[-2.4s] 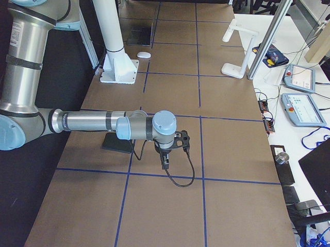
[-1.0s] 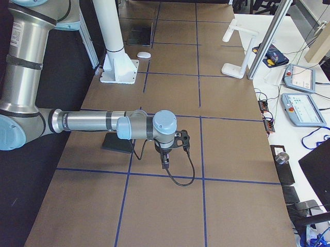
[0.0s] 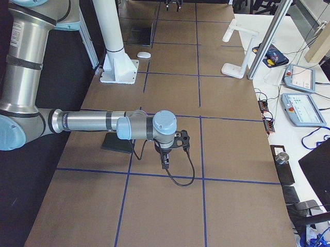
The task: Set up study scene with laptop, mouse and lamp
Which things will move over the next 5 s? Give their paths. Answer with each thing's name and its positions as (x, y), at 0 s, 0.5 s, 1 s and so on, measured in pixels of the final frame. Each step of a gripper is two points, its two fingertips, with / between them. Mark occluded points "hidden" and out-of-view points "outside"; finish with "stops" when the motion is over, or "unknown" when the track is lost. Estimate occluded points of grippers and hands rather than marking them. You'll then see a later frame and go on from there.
grey laptop: (145, 33) (145, 33) (145, 33) (145, 33) (144, 33) (151, 33) (162, 35) (173, 37) (183, 43) (193, 49) (203, 55)
robot's left gripper: (177, 13)/(168, 13) (167, 18)/(157, 16) (161, 18)/(152, 15) (160, 19)/(150, 16) (156, 20)/(153, 19) (156, 19)/(156, 19) (165, 16)/(164, 16) (183, 17)/(183, 17) (204, 25)/(204, 25) (215, 36)/(214, 36) (220, 37)/(214, 38)

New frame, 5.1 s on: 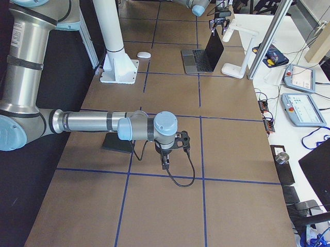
black mouse pad: (118, 142) (118, 142) (118, 142) (118, 142) (118, 142) (118, 142) (118, 142) (118, 142) (118, 142) (120, 140) (126, 129)
robot's left gripper: (221, 36)/(213, 36) (217, 22)/(206, 22) (203, 11)/(196, 13) outside/(187, 2) outside/(183, 0) stops
robot's right gripper: (162, 148)/(165, 165) (162, 148)/(165, 165) (163, 146)/(166, 164) (167, 127)/(168, 143) (158, 116)/(156, 131) (147, 122)/(144, 136) (135, 134)/(132, 148) (131, 139)/(128, 153) (127, 142)/(124, 155) (126, 145)/(124, 155) (126, 147)/(126, 148)

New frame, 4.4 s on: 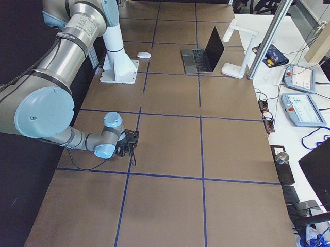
black mouse pad: (118, 142) (125, 131) (131, 121) (138, 110) (168, 87) (187, 76) (198, 71) hidden hidden hidden hidden
robot's left gripper: outside outside outside outside outside outside outside outside outside outside/(178, 2) (171, 11)/(169, 16)
robot's right gripper: (126, 145)/(124, 156) (126, 147)/(125, 151) (130, 134)/(130, 135) (147, 113)/(147, 114) (173, 90)/(173, 90) (200, 74)/(200, 74) (208, 69)/(208, 69) (208, 67)/(208, 73) (210, 72)/(210, 84) (206, 92)/(209, 104) (186, 123)/(193, 137)

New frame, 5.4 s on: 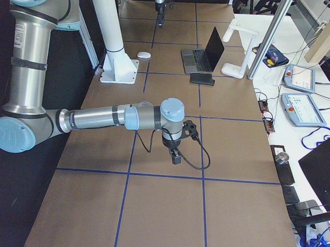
white computer mouse: (144, 55) (144, 55) (144, 55) (144, 55) (148, 55) (153, 56) (159, 56) (179, 65) (191, 71) (196, 74) (202, 77)
robot's left gripper: (162, 26)/(160, 31) (147, 46)/(145, 52) (145, 54)/(143, 60) (145, 54)/(143, 60) (145, 55)/(143, 60) (146, 54)/(145, 58) (159, 56)/(158, 60) (180, 65)/(179, 69) (199, 73)/(199, 77) (203, 73)/(203, 79) (202, 71)/(202, 78)
robot's right gripper: (168, 146)/(174, 162) (163, 151)/(169, 168) stops

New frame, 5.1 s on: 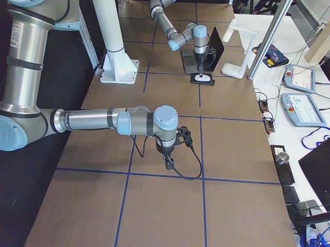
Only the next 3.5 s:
robot's left gripper: (201, 71)/(201, 77) (193, 58)/(193, 64) (189, 35)/(186, 40) (192, 12)/(188, 17) outside/(185, 2) outside stops

